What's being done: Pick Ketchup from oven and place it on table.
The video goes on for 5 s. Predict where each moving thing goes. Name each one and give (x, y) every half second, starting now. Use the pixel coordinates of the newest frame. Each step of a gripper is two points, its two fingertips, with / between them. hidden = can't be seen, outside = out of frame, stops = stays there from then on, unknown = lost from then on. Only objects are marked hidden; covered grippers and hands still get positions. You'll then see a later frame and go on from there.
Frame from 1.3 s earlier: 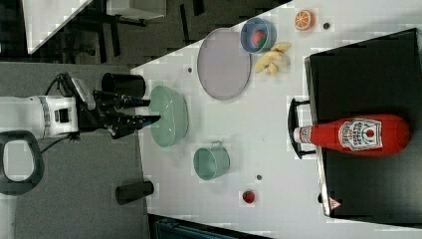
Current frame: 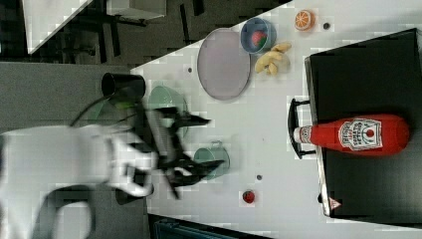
red ketchup bottle: (357, 135) (357, 135) (358, 135) (360, 134) (362, 132) (364, 131) stops
black robot gripper: (210, 121)/(226, 160) (286, 105)/(296, 152) (338, 107)/(343, 156) (341, 109)/(345, 153) (345, 111)/(346, 150) (273, 102)/(277, 131) (172, 90)/(182, 106) (202, 102)/(212, 118) (233, 114)/(243, 129) (226, 108)/(239, 126) (201, 94)/(219, 116)

